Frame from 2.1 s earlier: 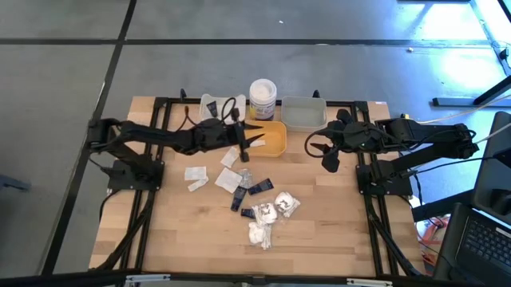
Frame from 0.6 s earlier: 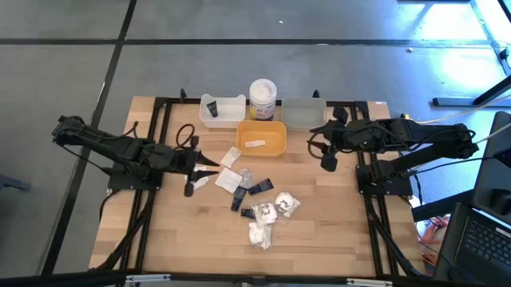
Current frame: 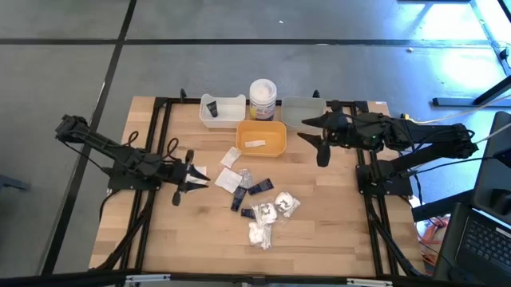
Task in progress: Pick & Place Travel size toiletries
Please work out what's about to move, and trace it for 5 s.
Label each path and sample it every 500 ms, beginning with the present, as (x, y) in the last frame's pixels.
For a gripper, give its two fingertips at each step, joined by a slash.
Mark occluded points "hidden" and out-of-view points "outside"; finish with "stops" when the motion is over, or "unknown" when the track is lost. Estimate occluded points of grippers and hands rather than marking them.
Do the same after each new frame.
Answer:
robot's left gripper: (210, 181)/(209, 187) (208, 178)/(207, 183) (208, 174)/(207, 179) stops
robot's right gripper: (297, 134)/(301, 123) (279, 160)/(280, 146) (283, 187)/(282, 176) (281, 212)/(280, 204) (285, 232)/(284, 227) (290, 235)/(290, 234) (291, 232)/(290, 229) (285, 228)/(283, 219) (282, 222)/(279, 213) (283, 219)/(282, 215) (286, 213)/(286, 213)

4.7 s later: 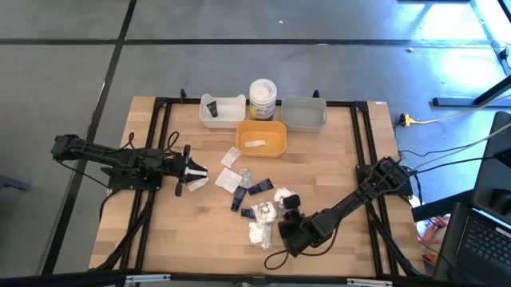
clear bag of cotton balls and swabs: (285, 199) (288, 200) (291, 200) (294, 197) (297, 182) (301, 167) (309, 137) (315, 115) stops
robot's right gripper: (285, 214)/(285, 214) (288, 212)/(288, 212) (288, 208)/(288, 208) (296, 197)/(296, 197) (298, 188)/(298, 188) (304, 167)/(304, 167) (312, 132)/(312, 132) (316, 110)/(316, 110) (317, 98)/(317, 98) (315, 104)/(315, 104) (316, 110)/(316, 110)

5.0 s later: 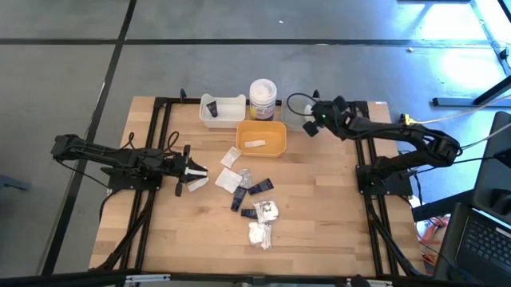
robot's right gripper: (316, 110)/(316, 110) (307, 113)/(307, 113) (303, 117)/(305, 115) (301, 112)/(308, 107) (303, 108)/(312, 100) (300, 104)/(305, 99) (302, 109)/(302, 109) (309, 129)/(309, 128) (306, 147)/(306, 147) (308, 170)/(308, 170) (314, 190)/(314, 189)

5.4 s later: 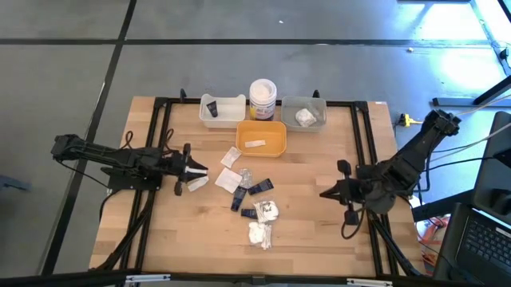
robot's left gripper: (208, 170)/(208, 175) (210, 169)/(209, 175) (212, 164)/(210, 174) (217, 174)/(215, 185) (214, 192)/(212, 202) (211, 195)/(211, 206) (212, 191)/(211, 202) (213, 178)/(213, 189) (218, 173)/(217, 184) (220, 164)/(222, 175) (220, 150)/(224, 158)
robot's right gripper: (321, 196)/(321, 196) (318, 200)/(318, 199) (318, 200)/(318, 199) (318, 199)/(318, 199) (318, 199)/(318, 199) (319, 193)/(319, 193) (323, 180)/(322, 178) (322, 183)/(322, 176) stops

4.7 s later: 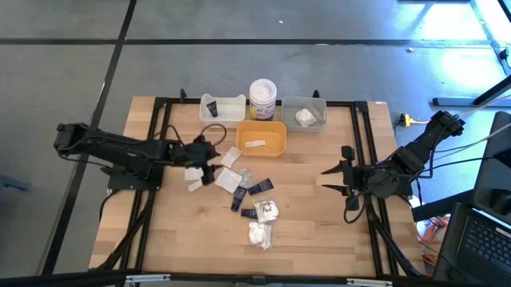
robot's left gripper: (220, 155)/(223, 165) (220, 147)/(225, 155) (221, 172)/(222, 181) (211, 176)/(215, 184) (206, 180)/(211, 187) (207, 178)/(211, 184) (208, 178)/(212, 184) (209, 180)/(210, 182) (212, 181)/(212, 182) (214, 180)/(214, 180) (213, 183)/(214, 186)

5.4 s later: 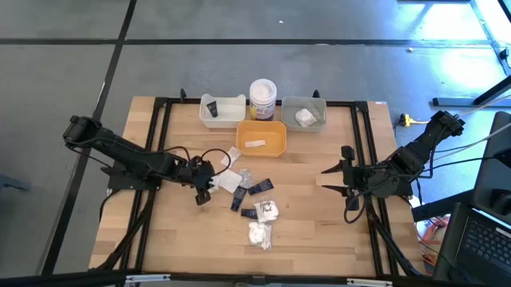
robot's left gripper: (213, 181)/(214, 186) (218, 188)/(219, 195) (218, 195)/(218, 203) (216, 189)/(217, 197) (216, 190)/(216, 198) (217, 191)/(217, 199) (217, 191)/(218, 199) (218, 189)/(218, 196) (217, 189)/(218, 196) (218, 189)/(218, 193) (218, 191)/(218, 191)

